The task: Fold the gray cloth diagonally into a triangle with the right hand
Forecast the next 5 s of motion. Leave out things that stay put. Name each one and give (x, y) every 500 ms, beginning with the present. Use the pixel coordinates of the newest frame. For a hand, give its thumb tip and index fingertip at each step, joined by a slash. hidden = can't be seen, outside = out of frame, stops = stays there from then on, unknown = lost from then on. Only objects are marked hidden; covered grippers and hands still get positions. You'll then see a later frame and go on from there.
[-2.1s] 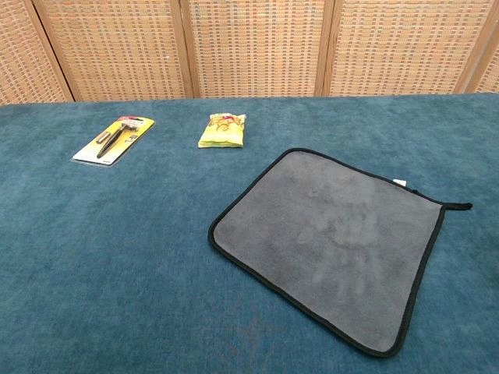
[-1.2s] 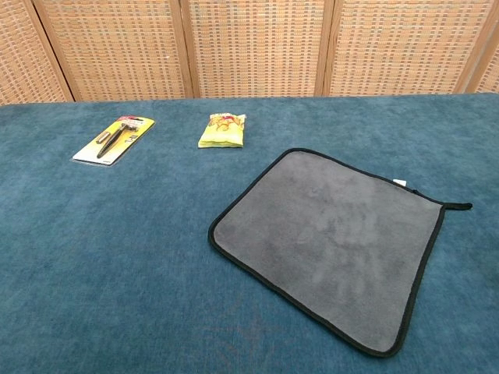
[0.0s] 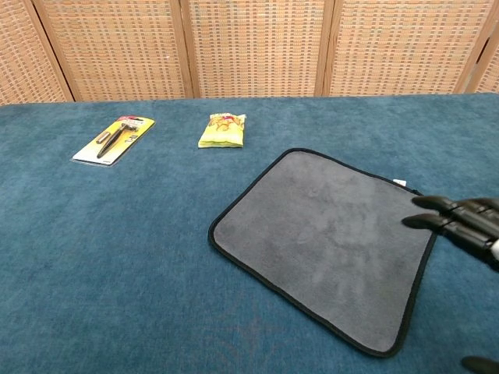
five-fingered robot hand: (463, 362)/(403, 222) (403, 361)/(365, 259) (388, 372)/(360, 283) (386, 370)/(360, 285) (379, 367)/(356, 284) (374, 351)/(352, 281) (377, 336)/(359, 292) (379, 336)/(374, 313) (375, 331)/(384, 321) (374, 328)/(385, 320) (370, 316)/(382, 310)

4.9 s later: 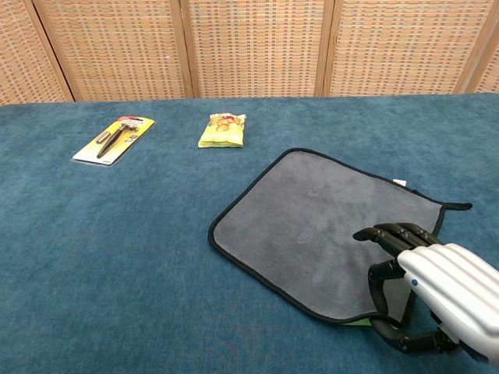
gray and green cloth: (334, 238) (333, 235) (330, 227) (327, 219) (324, 212) (321, 207) (318, 203) (317, 199) (316, 199) stops
five-fingered robot hand: (372, 319)/(384, 314) (362, 302)/(373, 296) (340, 256)/(350, 251) (317, 218)/(327, 213) (298, 192)/(306, 187) (285, 171)/(293, 166) (285, 157)/(292, 152) (288, 152)/(295, 149) stops

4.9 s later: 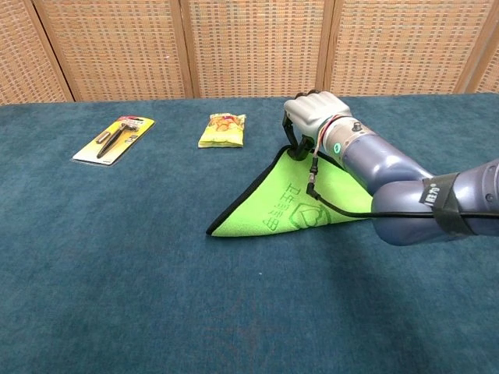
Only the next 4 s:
five-fingered robot hand: (288, 151)/(296, 148) (290, 147)/(297, 143) (293, 146)/(300, 142) (296, 145)/(303, 142) (297, 147)/(304, 143) (299, 147)/(306, 144) (304, 154)/(292, 108) (316, 149)/(301, 91) (405, 173)/(384, 94)

